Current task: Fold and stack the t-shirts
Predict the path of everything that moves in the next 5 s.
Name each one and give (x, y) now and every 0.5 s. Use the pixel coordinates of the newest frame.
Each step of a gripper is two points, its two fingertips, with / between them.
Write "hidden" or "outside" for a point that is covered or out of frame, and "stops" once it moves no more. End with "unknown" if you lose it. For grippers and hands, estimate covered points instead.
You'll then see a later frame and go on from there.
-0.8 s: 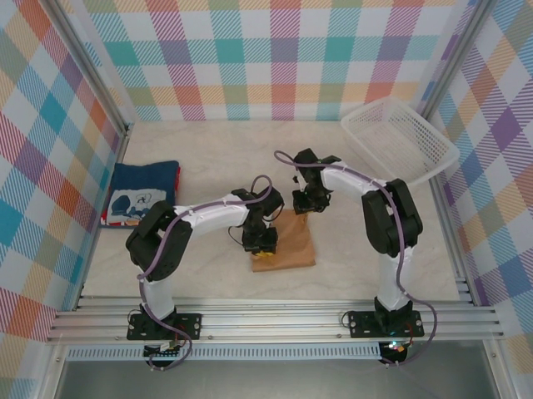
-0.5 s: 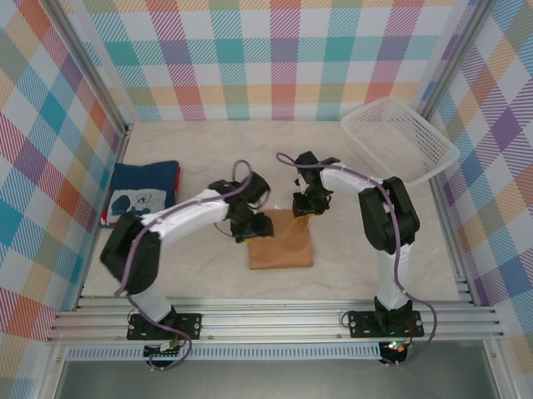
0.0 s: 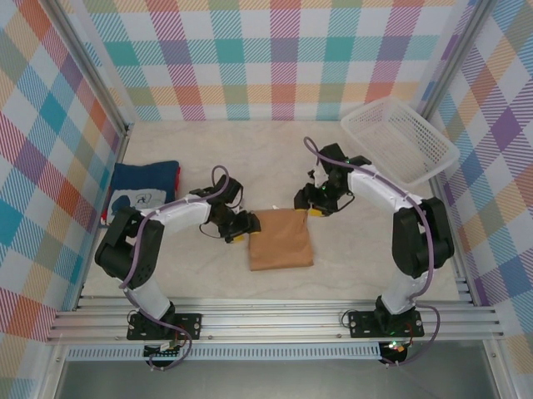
folded tan t-shirt: (281, 239) (281, 239) (279, 239) (278, 239) (281, 238) (283, 232) (266, 225) (243, 216) (213, 194) (175, 181) (155, 182)
robot's left gripper: (243, 238)/(257, 232) (245, 241)/(259, 236) (247, 242)/(258, 237) (249, 242)/(261, 235) (256, 240)/(264, 238) (275, 228)/(276, 228) (244, 217)/(245, 217) (229, 204)/(229, 204) (202, 183)/(203, 183) (159, 168)/(160, 168) (142, 171)/(143, 171)
robot's right gripper: (297, 210)/(309, 214) (296, 234)/(300, 235) (295, 233)/(299, 235) (295, 233)/(298, 235) (295, 234)/(297, 235) (297, 229)/(303, 233) (300, 212)/(314, 218) (300, 212)/(314, 218) (298, 213)/(311, 218) (297, 212)/(310, 217) (298, 216)/(311, 222)

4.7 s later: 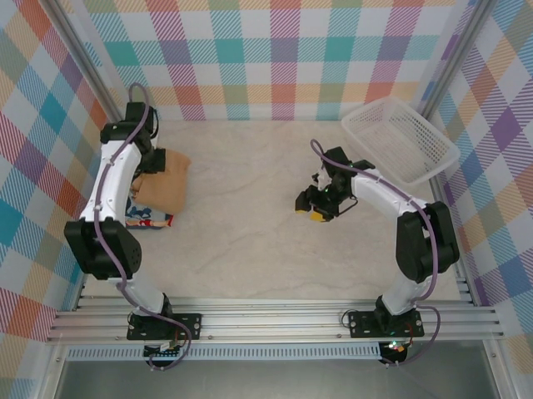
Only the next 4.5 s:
folded tan t-shirt: (160, 180) (152, 183) (144, 186) (138, 189) (137, 188) (135, 185) (135, 187) (136, 189) (136, 189) (142, 182)
robot's left gripper: (148, 169)/(149, 169) (129, 173)/(129, 173) (106, 184)/(124, 184) (105, 176)/(125, 160) (136, 222)/(138, 201) (127, 205)/(129, 197) (141, 205)/(157, 179) (159, 190)/(193, 184) (154, 212)/(183, 207) (165, 200)/(192, 196)
robot's right gripper: (297, 212)/(310, 218) (299, 218)/(312, 223) (300, 219)/(312, 224) (300, 220)/(313, 225) (299, 217)/(312, 223) (300, 221)/(313, 227) (302, 214)/(321, 222) (353, 188)/(383, 195) (357, 202)/(386, 205) (356, 194)/(384, 196)

